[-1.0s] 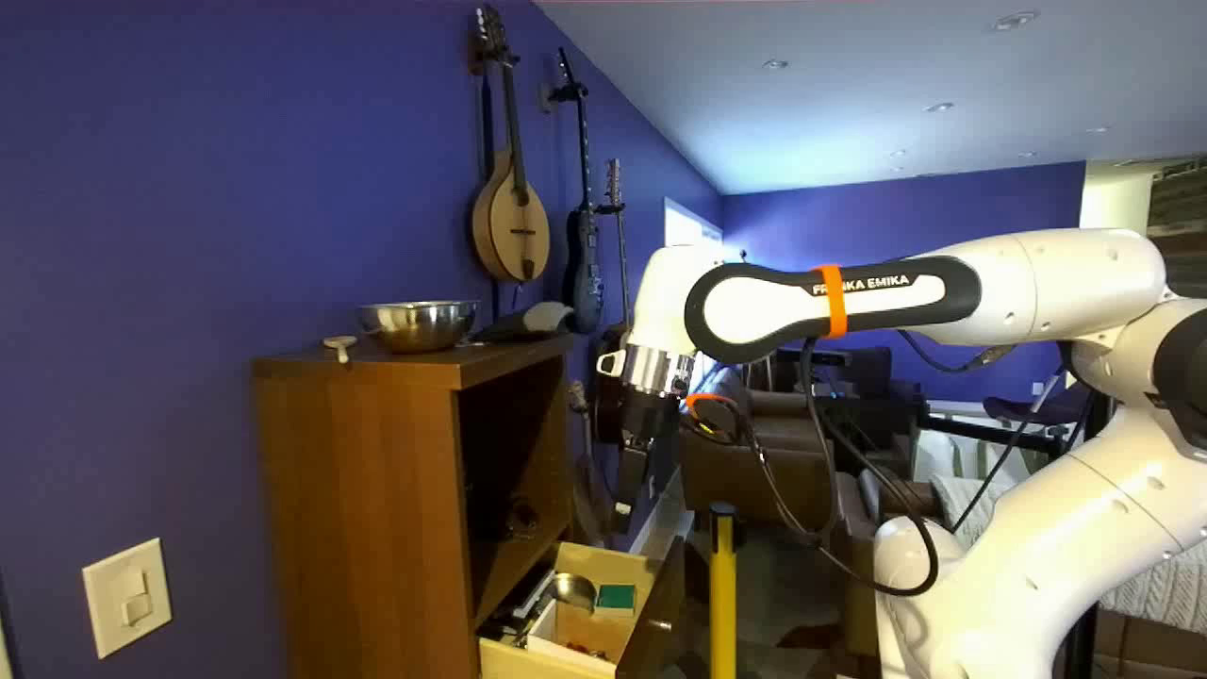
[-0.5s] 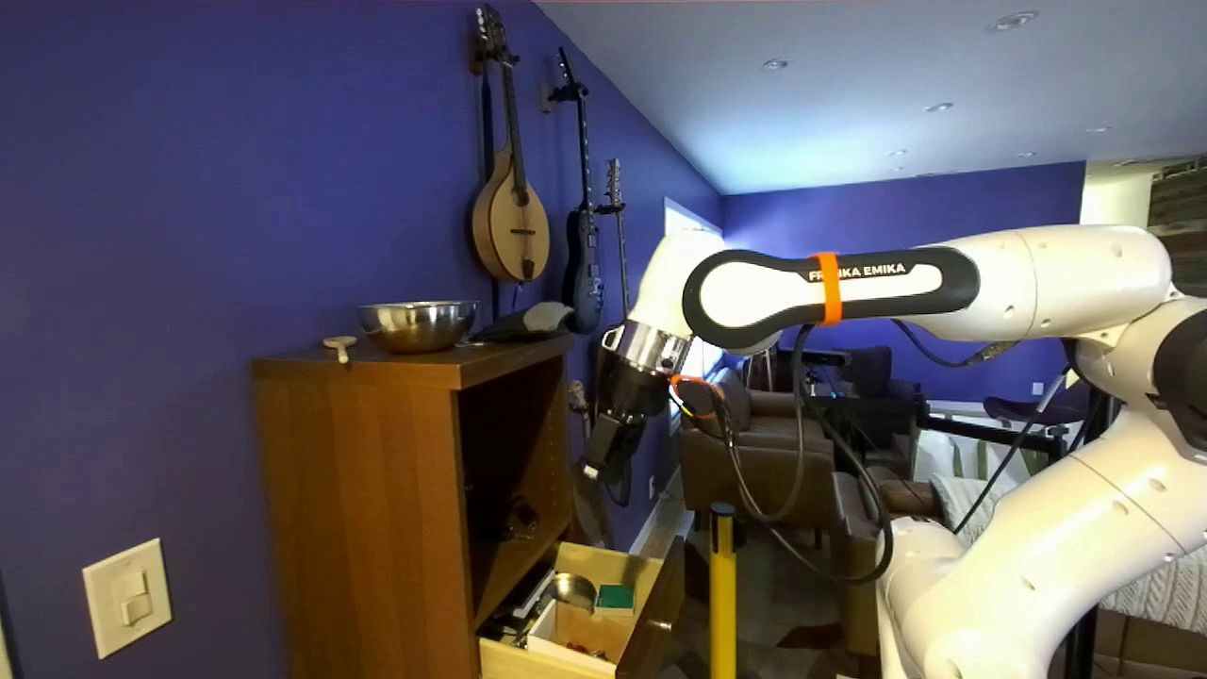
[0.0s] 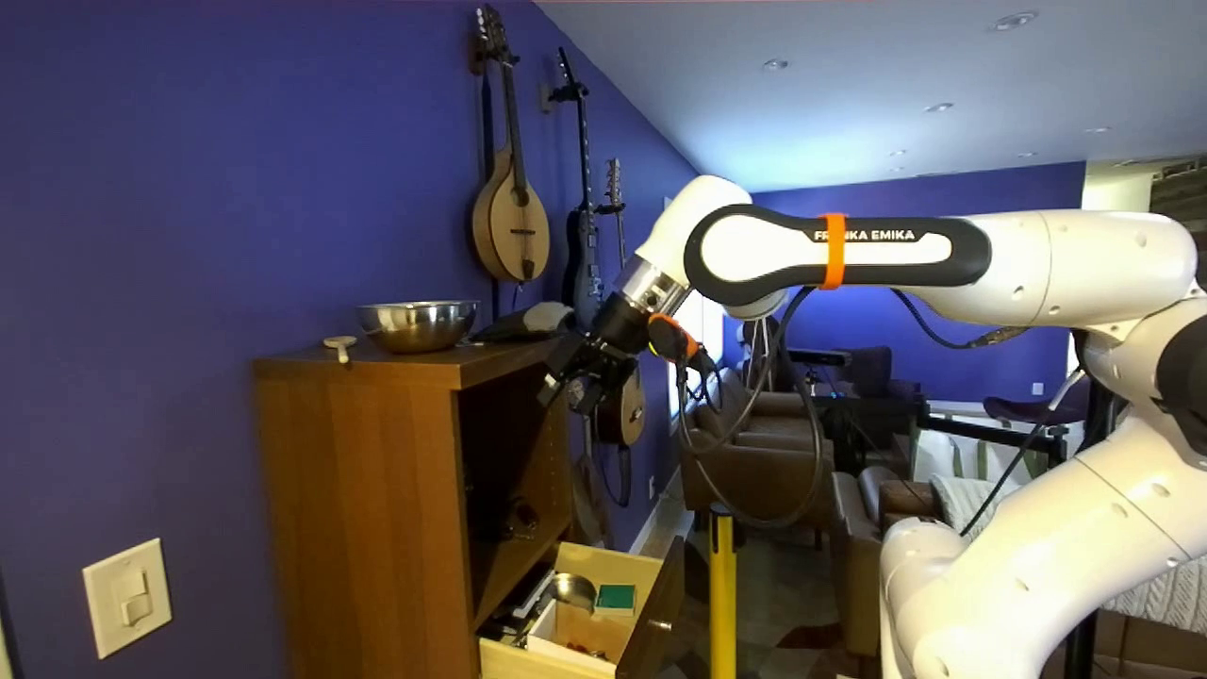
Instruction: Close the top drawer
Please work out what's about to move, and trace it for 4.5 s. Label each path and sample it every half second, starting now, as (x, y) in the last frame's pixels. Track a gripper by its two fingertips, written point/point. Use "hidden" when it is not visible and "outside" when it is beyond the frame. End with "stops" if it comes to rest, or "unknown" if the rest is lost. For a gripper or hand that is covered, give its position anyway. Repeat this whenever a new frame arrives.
wooden drawer: (581, 619) (581, 619) (581, 619) (581, 619) (581, 619) (579, 619) (556, 616) (530, 610) (524, 600) (524, 600)
gripper: (582, 408)/(545, 399) (605, 432)/(567, 435) (664, 491)/(632, 509) (677, 527)/(646, 545) (700, 578)/(674, 606) (683, 623)/(661, 658) (632, 603)/(606, 636) (573, 618)/(539, 651) (545, 588)/(505, 612) (605, 604)/(572, 632)

